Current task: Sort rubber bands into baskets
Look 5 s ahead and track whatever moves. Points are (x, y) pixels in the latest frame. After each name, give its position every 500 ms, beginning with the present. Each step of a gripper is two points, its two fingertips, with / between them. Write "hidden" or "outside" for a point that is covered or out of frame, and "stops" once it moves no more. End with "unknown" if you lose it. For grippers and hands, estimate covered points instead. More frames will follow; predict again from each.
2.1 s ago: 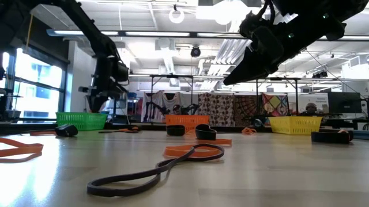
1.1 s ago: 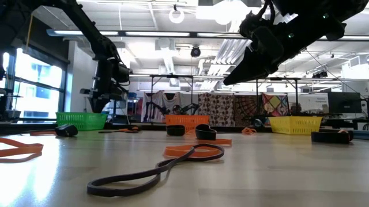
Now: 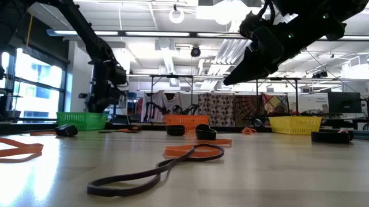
wide black rubber band: (66, 131) (66, 131) (66, 131) (66, 131) (66, 131) (66, 131) (66, 131) (65, 131) (137, 104) (174, 75) (180, 67)
robot's left gripper: (93, 120)/(96, 121) (107, 94)/(110, 94) (120, 77)/(120, 76) (115, 71)/(114, 69) (105, 86)/(102, 85) (83, 114)/(76, 115) (75, 127)/(67, 128) (64, 132)/(62, 132) (147, 101)/(147, 100) (183, 60)/(183, 59) (185, 55)/(185, 55)
robot's right gripper: (225, 84)/(225, 84) (225, 83)/(225, 83) (225, 83)/(225, 83) (225, 83)/(225, 83) (224, 82)/(224, 82) (224, 82)/(224, 82) (223, 82)/(223, 82) (223, 81)/(223, 81) (223, 81)/(223, 81) (201, 82)/(203, 85) (186, 73)/(191, 77)

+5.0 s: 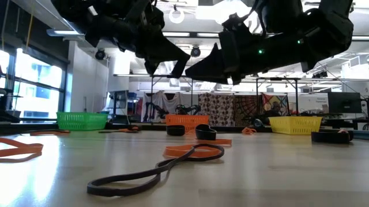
wide black rubber band: (180, 67) (188, 52) (191, 53) (191, 50) (198, 56) (208, 63) (246, 83) (285, 103) (287, 113) hidden hidden
robot's left gripper: (185, 55)/(185, 55) (192, 41)/(192, 41) (196, 42)/(196, 42) (193, 36)/(192, 31) (186, 58)/(185, 52) (172, 69)/(172, 67) (166, 69)/(166, 68) stops
robot's right gripper: (186, 73)/(191, 77) (182, 55)/(186, 61) (183, 56)/(185, 59) (184, 58)/(184, 58) (184, 59)/(184, 59) (205, 72)/(205, 72) (262, 91)/(262, 91) (285, 111)/(285, 111) (287, 120)/(287, 120) (291, 126)/(291, 126) (290, 127)/(290, 127)

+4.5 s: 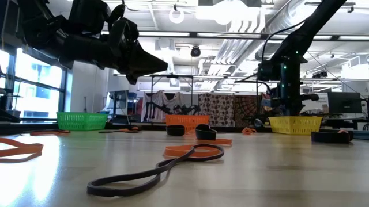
robot's right gripper: (291, 126)/(291, 126) (290, 127)/(290, 127) (289, 127)/(291, 127) (288, 126)/(293, 125) (288, 121)/(293, 121) (285, 120)/(290, 120) (281, 113)/(286, 113) (279, 120)/(280, 120) (285, 119)/(285, 119) (274, 118)/(274, 118) (272, 118)/(272, 118)

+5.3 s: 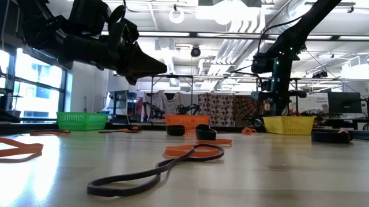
robot's right gripper: (276, 119)/(276, 119) (280, 127)/(281, 127) (282, 114)/(282, 114) (264, 100)/(264, 100) (255, 79)/(255, 79) (280, 55)/(279, 56) outside/(360, 56) outside outside outside outside

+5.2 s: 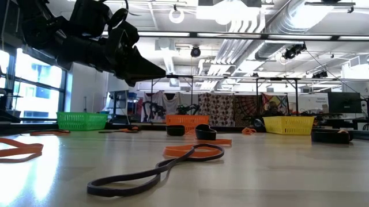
thin orange rubber band: hidden (330, 98) (228, 75) (215, 65) (202, 55) (191, 47) (189, 48) (179, 54) (168, 62) (141, 70) (108, 83)
robot's left gripper: (165, 74)/(165, 73) (165, 72)/(165, 71) (170, 58)/(170, 57) (174, 49)/(175, 47) (187, 47)/(190, 44) (188, 49)/(192, 45) (191, 47)/(191, 47) (181, 51)/(181, 51) (175, 59)/(175, 59) (144, 68)/(144, 68) (110, 84)/(110, 84)
robot's right gripper: outside (325, 88)/(325, 88) (230, 70)/(230, 70) (200, 50)/(200, 50) (195, 44)/(195, 44) (193, 40)/(193, 40) (194, 42)/(194, 42) (197, 46)/(197, 46) (195, 45)/(200, 47) (199, 50)/(200, 51) (200, 55)/(200, 55)

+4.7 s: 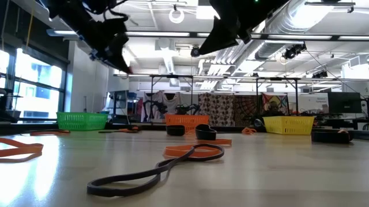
thin orange rubber band: (126, 73) (96, 90) (88, 107) (90, 116) hidden hidden hidden hidden hidden hidden hidden
robot's left gripper: (128, 73)/(128, 73) (98, 89)/(98, 89) (89, 104)/(89, 104) (92, 117)/(92, 117) (88, 119)/(88, 119) (87, 120)/(87, 120) (83, 116)/(85, 118) (91, 100)/(92, 101) (129, 91)/(129, 91) (139, 106)/(138, 107) (136, 123)/(137, 125)
robot's right gripper: (201, 53)/(201, 53) (199, 56)/(199, 56) (200, 57)/(200, 57) (200, 58)/(201, 58) (201, 58)/(201, 58) (201, 58)/(201, 58) (201, 58)/(201, 58) (201, 57)/(201, 57) (203, 75)/(203, 75) (207, 80)/(207, 80) (207, 80)/(207, 80)

